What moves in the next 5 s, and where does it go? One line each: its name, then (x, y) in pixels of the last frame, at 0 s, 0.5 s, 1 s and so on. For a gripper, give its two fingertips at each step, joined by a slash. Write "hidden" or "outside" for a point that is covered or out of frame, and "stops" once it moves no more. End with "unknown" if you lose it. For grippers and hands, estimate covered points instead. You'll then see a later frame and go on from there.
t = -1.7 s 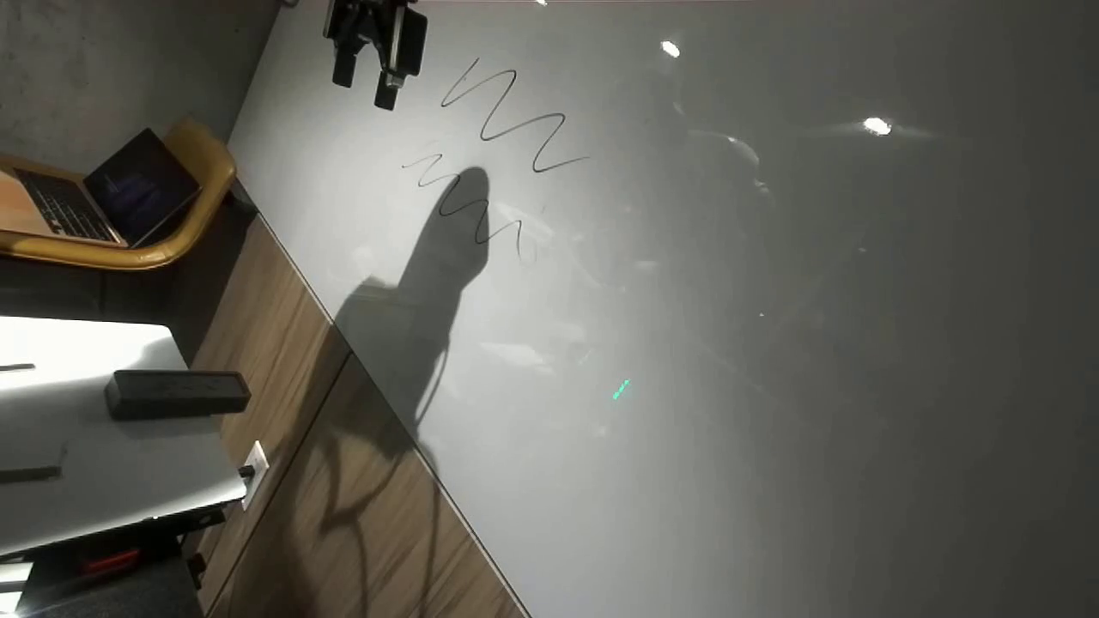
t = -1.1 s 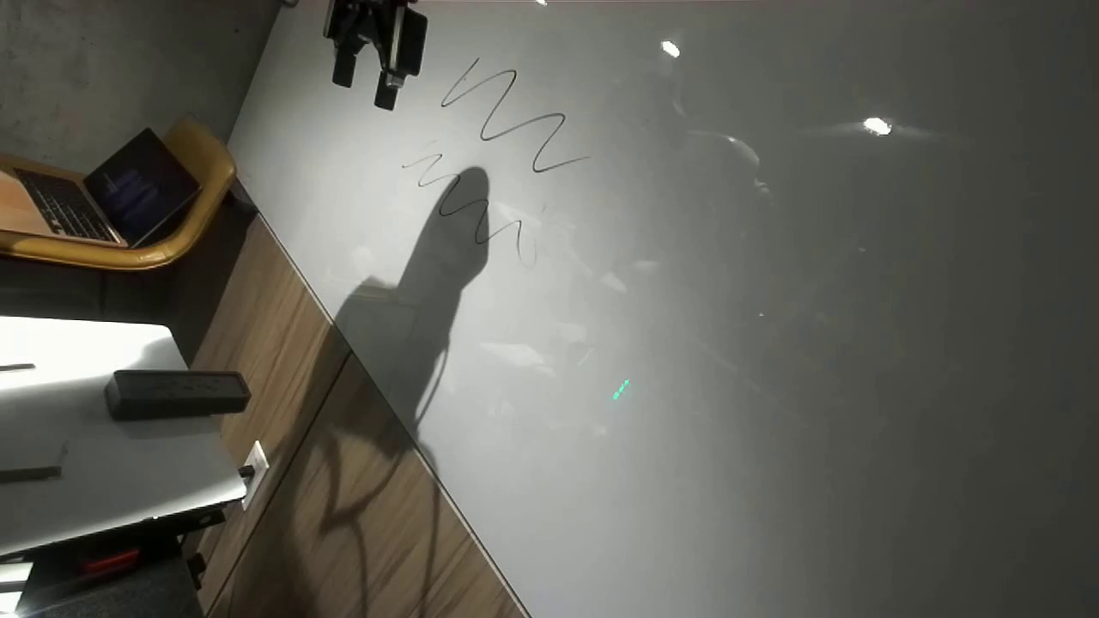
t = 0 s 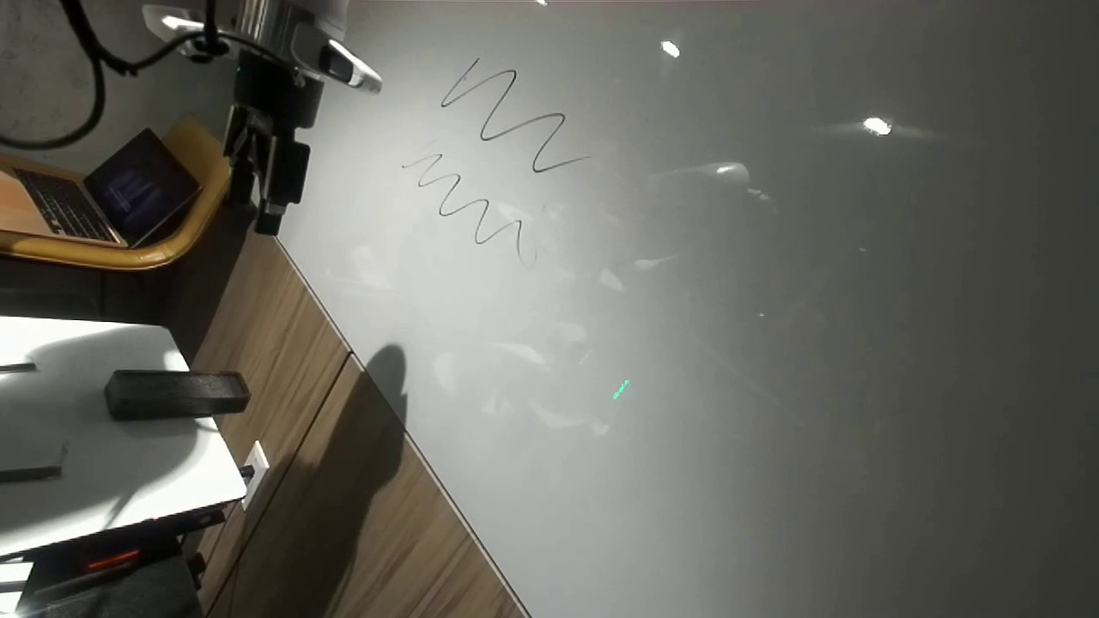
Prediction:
black whiteboard eraser: (177, 395) (177, 395) (177, 395) (177, 395) (177, 395) (178, 396) (190, 394) (258, 310) (352, 172) (418, 62) (440, 45)
gripper: (263, 233)/(236, 205) (255, 285)/(231, 252) (238, 348)/(218, 310) (221, 390)/(199, 347) (208, 400)/(182, 358) (198, 405)/(175, 367) (196, 412)/(184, 387) (269, 334)/(255, 313) (362, 172)/(345, 156) (434, 54)/(417, 45) (445, 42)/(429, 39)

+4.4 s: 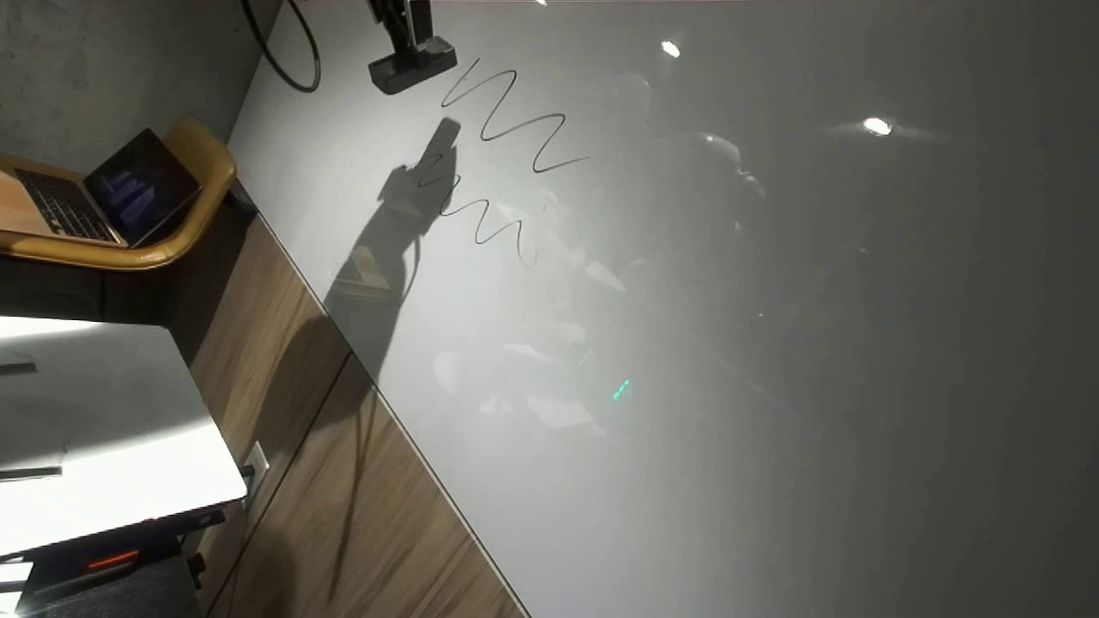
black whiteboard eraser: (414, 65) (435, 48) (432, 63) (426, 84) (436, 92) (446, 106) (457, 131) (470, 152) (483, 170) (497, 186) (512, 203)
gripper: (422, 66)/(405, 56) (452, 41)/(435, 38) (418, 54)/(404, 52) (435, 84)/(422, 82) (445, 94)/(432, 93) (449, 103)/(436, 102) (461, 132)/(447, 131) (473, 151)/(458, 151) (487, 171)/(472, 171) (500, 191)/(482, 191) (518, 200)/(495, 195)

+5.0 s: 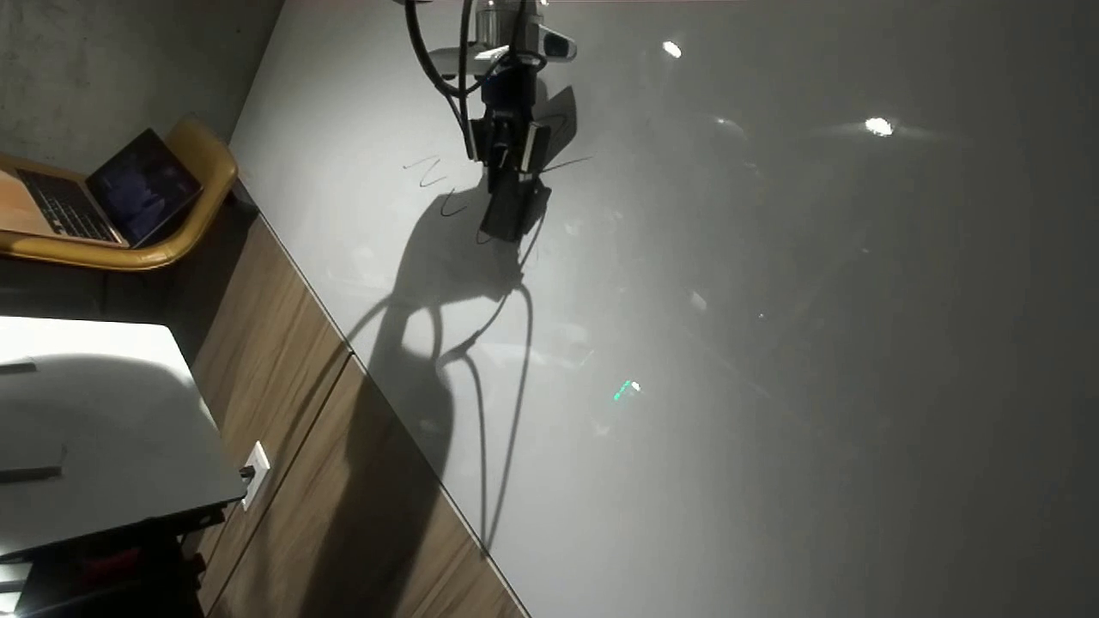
black whiteboard eraser: (512, 203) (593, 125) (571, 107) (554, 147) (542, 135) (531, 108) (531, 109) (552, 142) (561, 156) (532, 141) (498, 120)
gripper: (518, 200)/(495, 195) (610, 124)/(581, 116) (596, 96)/(568, 86) (558, 156)/(532, 145) (574, 134)/(548, 125) (544, 105)/(520, 97) (541, 104)/(517, 97) (567, 143)/(542, 136) (573, 155)/(548, 147) (564, 150)/(539, 142) (448, 94)/(427, 85)

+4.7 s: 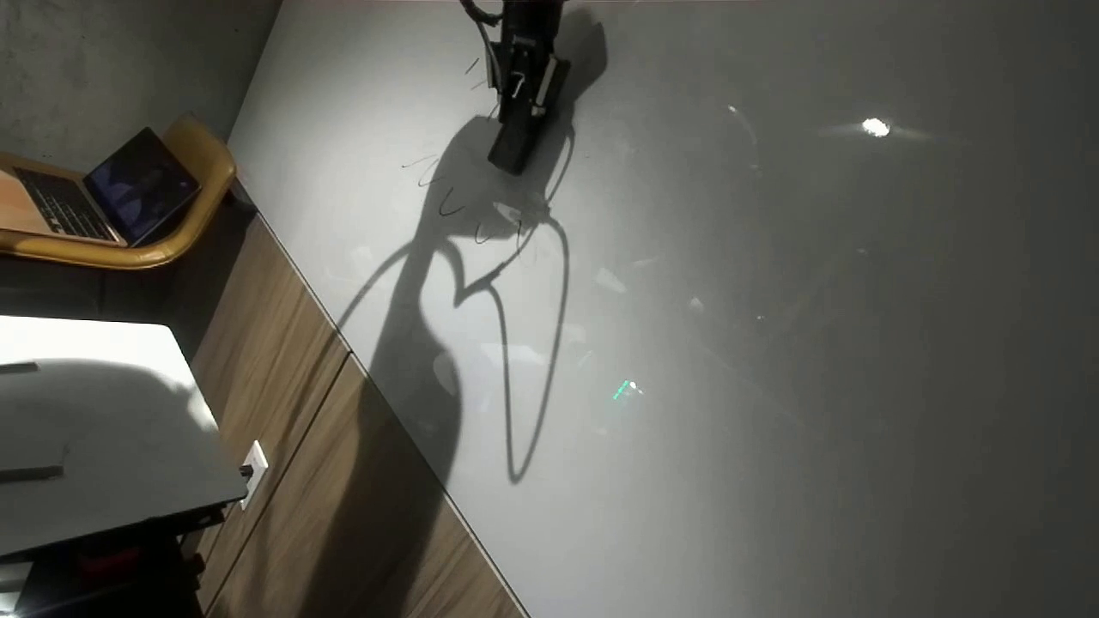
black whiteboard eraser: (519, 134) (488, 113) (458, 93) (453, 78) (495, 88) (500, 99) (489, 108) (489, 113) (508, 153) (531, 218) (539, 252)
gripper: (530, 134)/(507, 126) (415, 81)/(395, 72) (422, 86)/(402, 80) (462, 65)/(442, 62) (504, 81)/(483, 79) (513, 96)/(493, 94) (499, 97)/(480, 98) (496, 97)/(478, 100) (517, 142)/(499, 144) (548, 215)/(527, 212) (552, 261)/(530, 253)

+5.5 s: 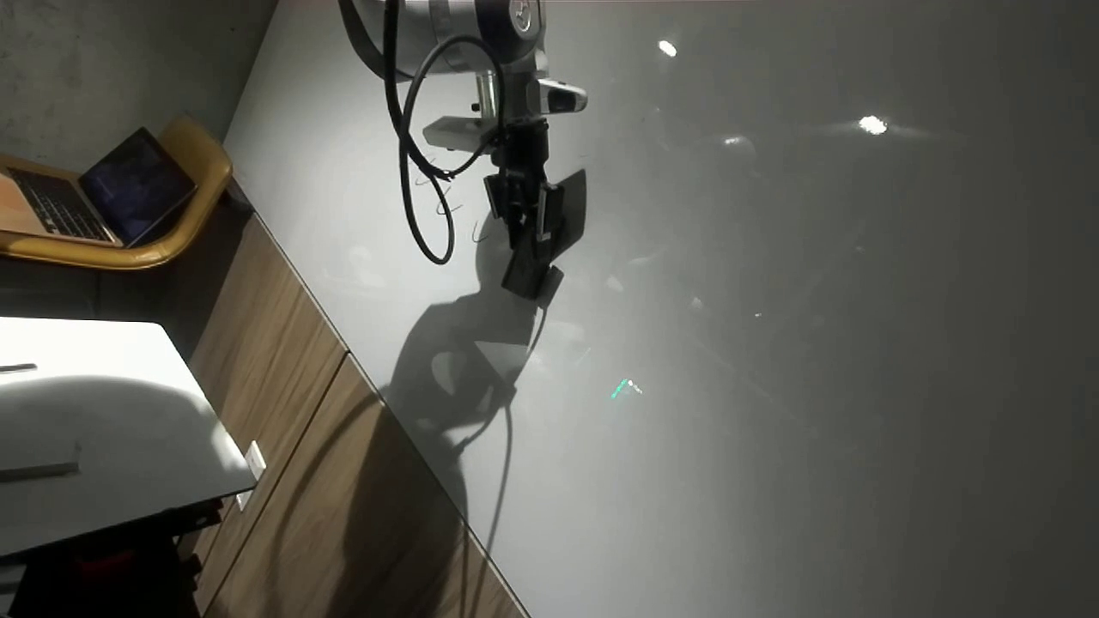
black whiteboard eraser: (531, 259) (474, 220) (431, 173) (416, 167) (400, 160) (391, 156) (404, 162) (426, 179) (453, 208) (482, 264) (394, 284)
gripper: (541, 258)/(520, 250) (481, 219)/(464, 212) (438, 172)/(422, 164) (392, 120)/(375, 111) (368, 133)/(351, 125) (399, 153)/(383, 146) (410, 159)/(394, 154) (435, 175)/(419, 171) (462, 206)/(446, 202) (493, 264)/(472, 258) (420, 276)/(396, 267)

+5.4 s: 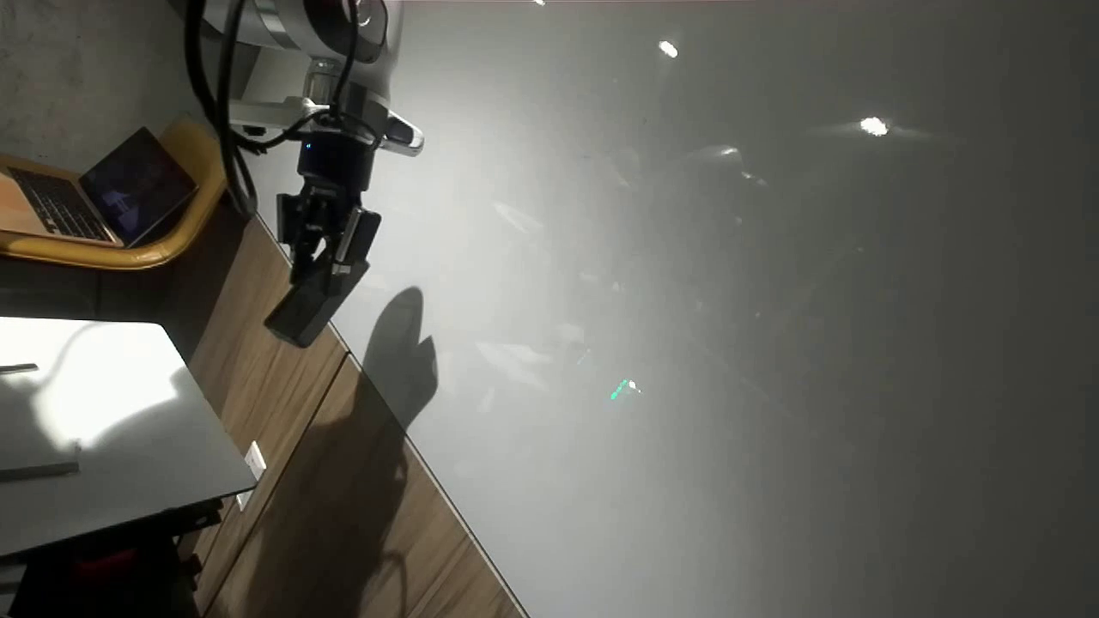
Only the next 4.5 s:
black whiteboard eraser: (316, 297) (234, 309) (197, 309) (179, 330) (174, 347) (172, 363) (171, 377) (180, 387) stops
gripper: (332, 295)/(304, 286) (250, 304)/(221, 293) (214, 305)/(190, 292) (188, 329)/(168, 314) (199, 351)/(182, 335) (197, 368)/(181, 351) (184, 376)/(168, 360) (194, 378)/(167, 351) (206, 376)/(174, 345) (247, 365)/(195, 327)

